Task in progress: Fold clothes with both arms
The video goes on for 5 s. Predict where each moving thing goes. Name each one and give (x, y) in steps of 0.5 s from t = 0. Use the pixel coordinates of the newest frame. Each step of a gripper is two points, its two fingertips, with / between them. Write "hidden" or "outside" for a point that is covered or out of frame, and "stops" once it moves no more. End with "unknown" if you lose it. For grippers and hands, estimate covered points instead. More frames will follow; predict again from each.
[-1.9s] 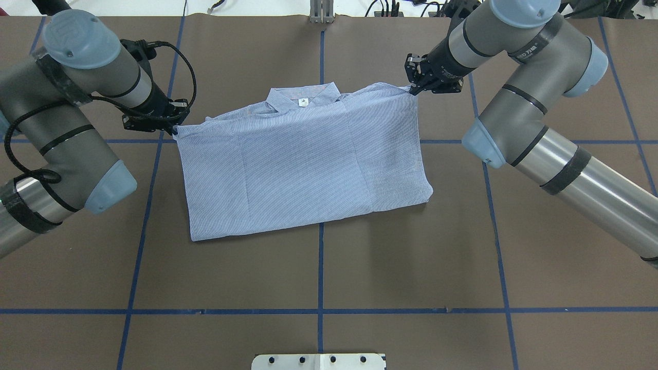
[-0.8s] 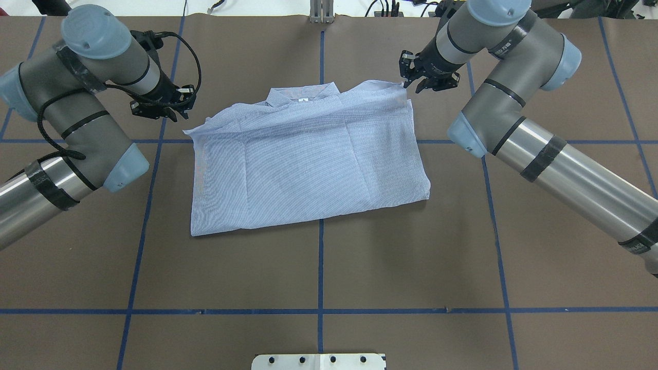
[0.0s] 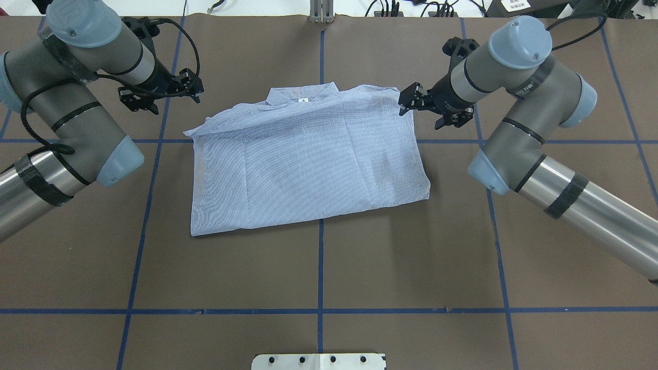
light blue striped shirt: (308, 161) (308, 161) (308, 161) (308, 161) (309, 162) (312, 165) (336, 186) (365, 212) (393, 237) (394, 240) (395, 243)
robot's left gripper: (159, 111)/(196, 100) (158, 108)/(197, 98) (156, 108)/(195, 97) (155, 108)/(194, 97) (153, 107)/(193, 96) (151, 104)/(191, 93) (149, 103)/(189, 92) (147, 103)/(188, 91) (146, 103)/(187, 92) (146, 106)/(186, 94) (175, 157)/(215, 146)
robot's right gripper: (402, 113)/(434, 125) (410, 153)/(443, 163) (407, 166)/(437, 176) (415, 174)/(422, 176) (418, 178)/(418, 178) (429, 198)/(429, 198) (450, 229)/(450, 229) (475, 274)/(476, 274) (502, 327)/(503, 327) (501, 339)/(518, 343) (467, 261)/(504, 273)

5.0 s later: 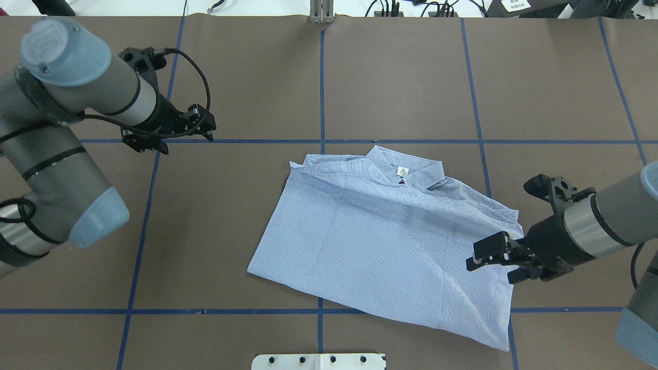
light blue striped shirt: (395, 243) (395, 243) (395, 243) (395, 243) (395, 243) (395, 243) (396, 243) (393, 241) (357, 228) (331, 207) (321, 187)
robot's left gripper: (171, 151)/(211, 139) (228, 233)/(267, 214) (241, 253)/(277, 232) (243, 270)/(276, 251) (245, 271)/(273, 254) (247, 270)/(270, 257) (259, 264)/(261, 263) (255, 249)/(255, 249) (226, 185)/(226, 184) (233, 110)/(234, 110) (254, 69)/(254, 68)
robot's right gripper: (468, 267)/(505, 279) (458, 211)/(494, 226) (451, 203)/(487, 217) (449, 202)/(484, 216) (449, 201)/(484, 215) (449, 201)/(485, 215) (450, 199)/(486, 214) (453, 195)/(488, 210) (456, 188)/(492, 204) (459, 183)/(494, 199) (464, 176)/(498, 194)

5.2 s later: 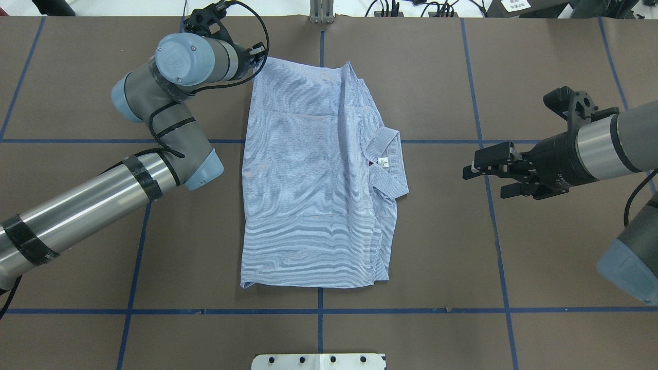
robot's left gripper: (254, 63)/(255, 62) (236, 56)/(256, 45) (211, 67)/(243, 50) (201, 70)/(235, 53) (186, 82)/(220, 65) (181, 83)/(217, 68) stops
robot's right gripper: (464, 174)/(499, 192) (449, 164)/(484, 178) (397, 152)/(432, 162) (370, 151)/(403, 160) (347, 150)/(378, 158) (345, 157)/(376, 161) (351, 162)/(375, 164) (357, 159)/(364, 160) (352, 148)/(371, 150) (357, 150)/(383, 151) (366, 147)/(384, 149)

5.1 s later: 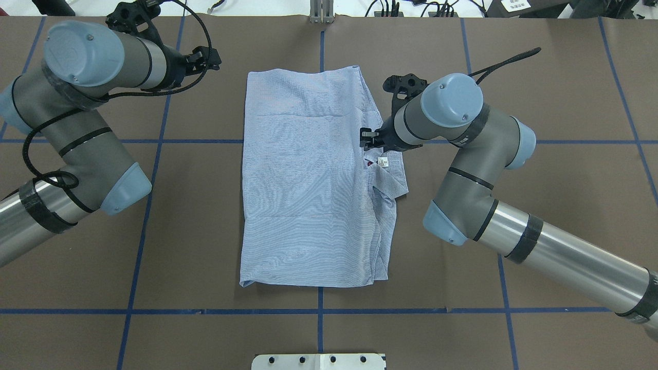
robot's right gripper: (365, 147)/(383, 148) (354, 143)/(371, 145) (356, 142)/(373, 143) (366, 146)/(380, 147) (364, 150)/(375, 150) (354, 148)/(366, 148) (359, 152)/(371, 151) (361, 152)/(372, 152) (366, 150)/(366, 150) (370, 150)/(371, 150) (383, 152)/(383, 152)

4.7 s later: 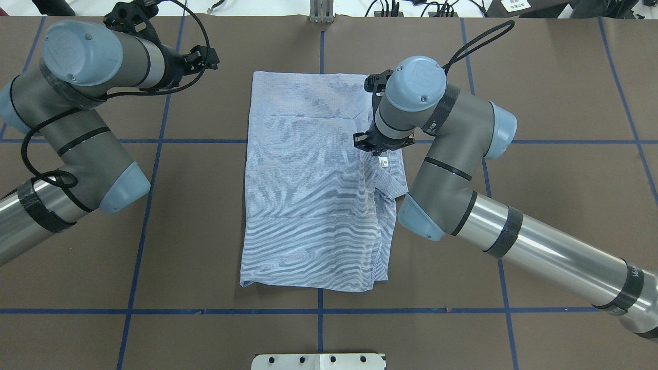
robot's left gripper: (178, 81)/(214, 65) (178, 81)/(214, 65) (180, 81)/(216, 65) (187, 80)/(223, 63) (188, 77)/(225, 61) (189, 76)/(226, 59) (188, 74)/(224, 57) stops
robot's right gripper: (376, 152)/(377, 152) (385, 149)/(386, 149) (378, 144)/(394, 143) (371, 144)/(408, 143) (385, 159)/(404, 158) (392, 164)/(394, 164) (385, 162)/(390, 161) (380, 161)/(393, 161) (385, 164)/(396, 163) (390, 165)/(392, 165) (388, 164)/(388, 164)

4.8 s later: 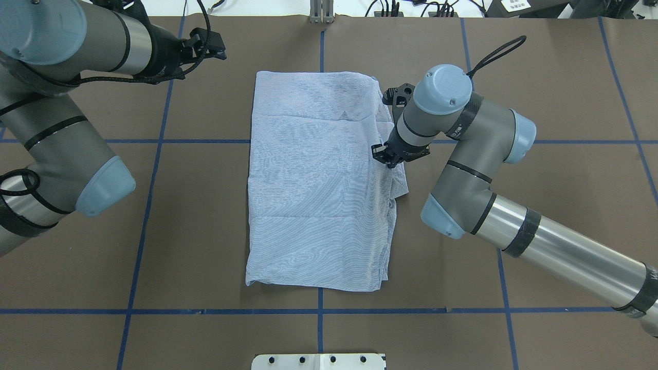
robot's left gripper: (184, 72)/(222, 55) (185, 72)/(223, 54) (185, 74)/(223, 56) (199, 102)/(235, 82) (232, 192)/(266, 168) (239, 262)/(271, 238) (239, 282)/(271, 259) (243, 291)/(273, 270) (255, 284)/(264, 278) (254, 268)/(255, 268) (253, 268)/(254, 267)
robot's right gripper: (390, 165)/(390, 165) (396, 166)/(396, 166) (401, 165)/(409, 164) (386, 147)/(419, 148) (379, 149)/(417, 154) (371, 161)/(411, 168) (369, 166)/(409, 172) (369, 170)/(408, 176) (368, 180)/(407, 185) (349, 211)/(388, 221) (338, 253)/(375, 270)

